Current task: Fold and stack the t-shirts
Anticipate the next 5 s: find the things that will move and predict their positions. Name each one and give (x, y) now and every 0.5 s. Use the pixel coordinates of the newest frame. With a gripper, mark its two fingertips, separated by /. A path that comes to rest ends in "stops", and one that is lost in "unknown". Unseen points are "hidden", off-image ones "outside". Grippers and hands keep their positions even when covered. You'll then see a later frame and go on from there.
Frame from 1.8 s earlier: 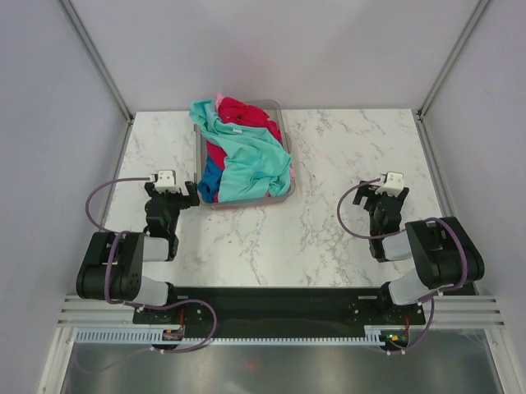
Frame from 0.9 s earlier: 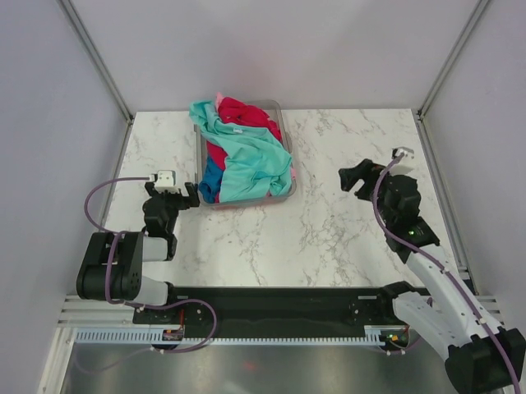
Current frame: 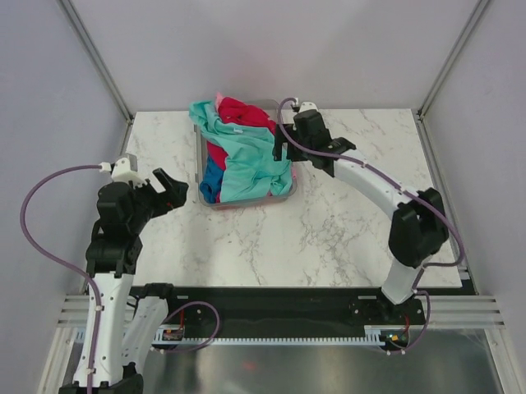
teal t-shirt: (247, 158) (247, 158) (279, 143) (341, 138) (375, 176) (396, 200) stops
grey plastic bin of shirts: (245, 154) (245, 154) (245, 154) (245, 154) (245, 154) (239, 153) (200, 157) (178, 161) (175, 161) (156, 158) (139, 156)
robot's left gripper: (160, 192)/(185, 183) (167, 203)/(191, 196) (166, 204)/(191, 197) (175, 206)/(198, 198) (188, 189)/(212, 179) (198, 150)/(198, 150) (145, 146)/(145, 146) (103, 153)/(113, 146) (205, 135)/(220, 132) (231, 184)/(243, 185) (189, 143)/(206, 138)
robot's right gripper: (275, 152)/(300, 151) (277, 152)/(283, 151) (281, 116)/(281, 116) (393, 141)/(426, 154) (360, 190)/(390, 199) (349, 206)/(377, 213) (346, 207)/(374, 213) (343, 208)/(370, 212) (345, 208)/(372, 213) (348, 210)/(375, 217) (349, 211)/(375, 220)

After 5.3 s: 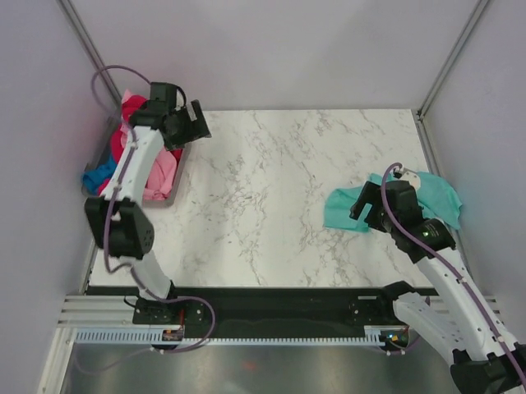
teal t-shirt: (396, 200) (396, 200) (386, 201) (344, 191) (259, 157) (286, 205) (299, 186) (336, 168) (350, 211) (330, 227) (336, 225)
robot's left gripper: (184, 145)/(209, 135) (195, 208)/(217, 201) (199, 211)/(220, 206) (199, 209)/(220, 205) (194, 207)/(216, 203) (215, 232)/(235, 230) (228, 231)/(254, 232) (231, 211)/(255, 210) (271, 246)/(295, 255) (259, 251)/(283, 258) (304, 254)/(322, 261)
robot's right gripper: (352, 208)/(379, 218) (334, 218)/(359, 224) (319, 219)/(324, 220) (244, 153)/(244, 153) (371, 114)/(371, 114) (365, 210)/(365, 210) (353, 190)/(353, 190) (441, 33)/(441, 33) (334, 58)/(334, 58) (355, 135)/(355, 135) (380, 153)/(380, 153)

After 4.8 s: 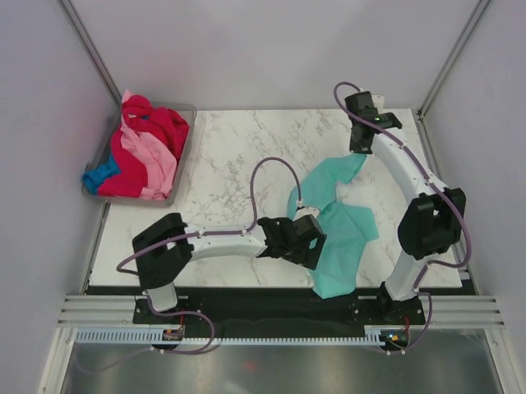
teal t-shirt: (335, 224) (330, 225) (292, 218) (279, 215) (276, 215) (276, 215) (276, 215) (277, 212) (290, 205) (334, 224) (314, 207)
robot's left gripper: (290, 253)/(315, 263) (294, 243)/(294, 243) (208, 210)/(229, 208) (247, 243)/(262, 247) (254, 263)/(270, 267) (253, 261)/(265, 264) (263, 258)/(263, 258) (270, 224)/(270, 224) (178, 166)/(178, 166) (201, 146)/(201, 146) (226, 138)/(237, 137)
robot's right gripper: (366, 151)/(366, 151) (383, 162)/(383, 162) (390, 175)/(390, 175) (386, 187)/(386, 187) (385, 191)/(385, 191) (384, 192)/(384, 192) (384, 195)/(384, 195) (385, 186)/(385, 186) (487, 172)/(487, 172) outside (378, 122)/(389, 126)

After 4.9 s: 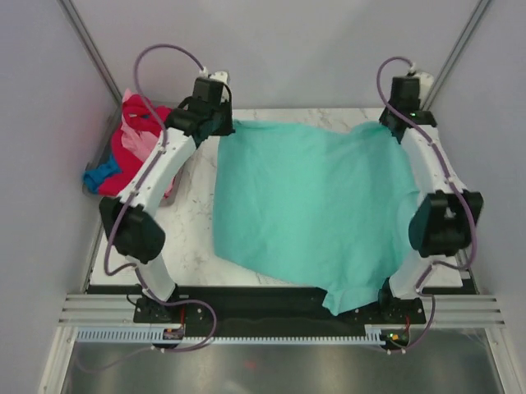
teal t-shirt: (316, 205) (294, 217) (293, 218) (298, 199) (300, 180) stops
robot's left gripper: (231, 128)/(232, 128) (218, 163)/(235, 161) (209, 214)/(228, 210) (220, 209)/(236, 204) (226, 185)/(240, 179) (198, 221)/(214, 214) (197, 232)/(210, 224) (205, 224)/(211, 220) (210, 219)/(210, 219) (213, 223)/(213, 223) (214, 223)/(214, 223)
robot's right gripper: (392, 118)/(393, 118) (372, 121)/(396, 131) (346, 181)/(366, 190) (341, 151)/(359, 158) (338, 135)/(357, 142) (355, 146)/(378, 156) (339, 213)/(361, 222) (336, 219)/(356, 228) (336, 243)/(358, 251) (350, 253)/(364, 261) (355, 255)/(355, 255)

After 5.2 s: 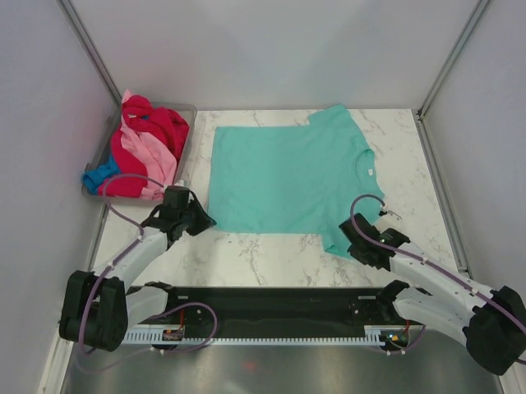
teal t-shirt: (300, 181) (299, 173) (298, 164) (299, 162) (299, 162) (299, 162) (299, 162) (299, 162) (301, 166) (304, 181) (305, 196)
robot's left gripper: (214, 222)/(214, 222) (215, 211)/(215, 211) (217, 183)/(217, 183) (214, 174)/(214, 174) (211, 151)/(219, 146) (198, 194)/(212, 185) (201, 202)/(215, 193) (209, 199)/(217, 193) (217, 198)/(217, 198) (212, 208)/(212, 208) (203, 235)/(216, 226)
robot's right gripper: (357, 252)/(357, 252) (363, 216)/(363, 216) (365, 169)/(365, 169) (358, 157)/(358, 157) (350, 125)/(368, 133) (372, 180)/(390, 193) (367, 197)/(380, 208) (370, 189)/(380, 198) (376, 199)/(376, 199) (391, 214)/(391, 214) (393, 220)/(406, 239)

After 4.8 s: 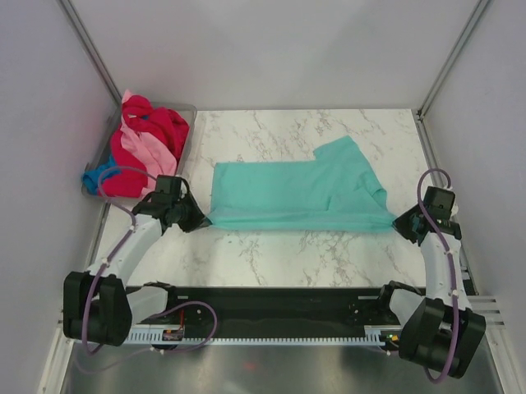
teal t-shirt: (304, 193) (307, 203) stops
robot's left gripper: (209, 222)/(209, 222) (197, 224)/(218, 213) (198, 221)/(220, 213) (198, 221)/(219, 212) (198, 220)/(219, 211) (205, 165)/(222, 158) (212, 164)/(222, 160) (214, 167)/(223, 164) (220, 165)/(220, 165) (217, 158)/(217, 158) (215, 177)/(215, 177)
robot's right gripper: (395, 225)/(395, 226) (397, 204)/(412, 227) (360, 138)/(381, 149) (340, 134)/(359, 138) (347, 137)/(347, 137) (343, 145)/(343, 145) (341, 145)/(341, 145) (340, 145)/(340, 145) (340, 147)/(340, 147) (344, 136)/(344, 136) (355, 163)/(355, 163)

